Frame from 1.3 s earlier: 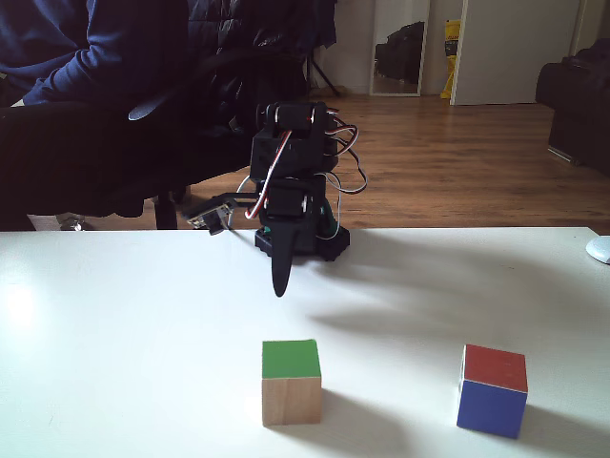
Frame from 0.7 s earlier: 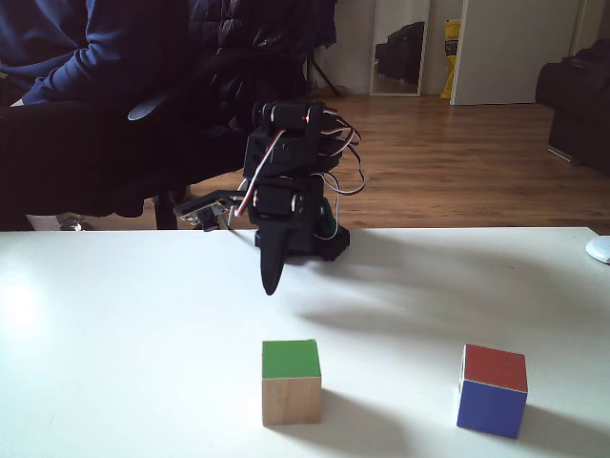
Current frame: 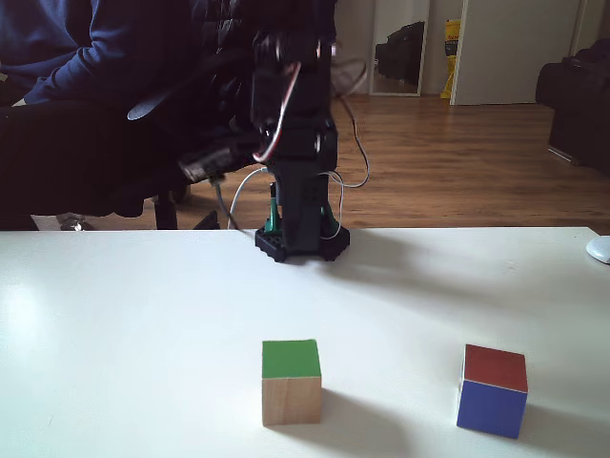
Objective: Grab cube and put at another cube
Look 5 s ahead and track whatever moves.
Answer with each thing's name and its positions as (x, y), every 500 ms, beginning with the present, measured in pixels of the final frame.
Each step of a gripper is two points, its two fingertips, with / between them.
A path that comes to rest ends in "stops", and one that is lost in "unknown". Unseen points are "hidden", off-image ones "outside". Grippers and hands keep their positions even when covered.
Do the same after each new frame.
wooden cube with green top: (292, 383) (292, 383) (292, 383) (292, 382) (303, 370) (383, 306) (483, 302) (487, 323) (490, 337) stops
robot gripper: (291, 247)/(292, 241) (284, 302)/(274, 281) (293, 357)/(281, 324) (296, 387)/(285, 348) (311, 398)/(300, 357) (403, 323)/(376, 297) (510, 318)/(464, 290) (515, 340)/(468, 310) (526, 354)/(471, 320) (535, 307)/(469, 291) (490, 251)/(437, 258)

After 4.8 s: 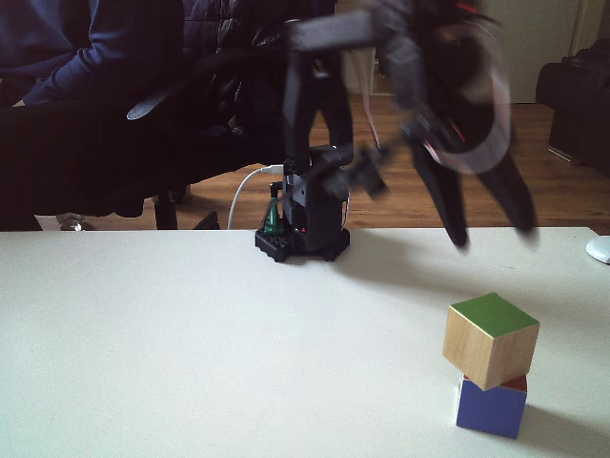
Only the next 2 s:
robot gripper: (529, 239)/(462, 250) (433, 269)/(398, 270) (336, 299)/(334, 291) (319, 299)/(318, 291) (317, 299)/(316, 291)

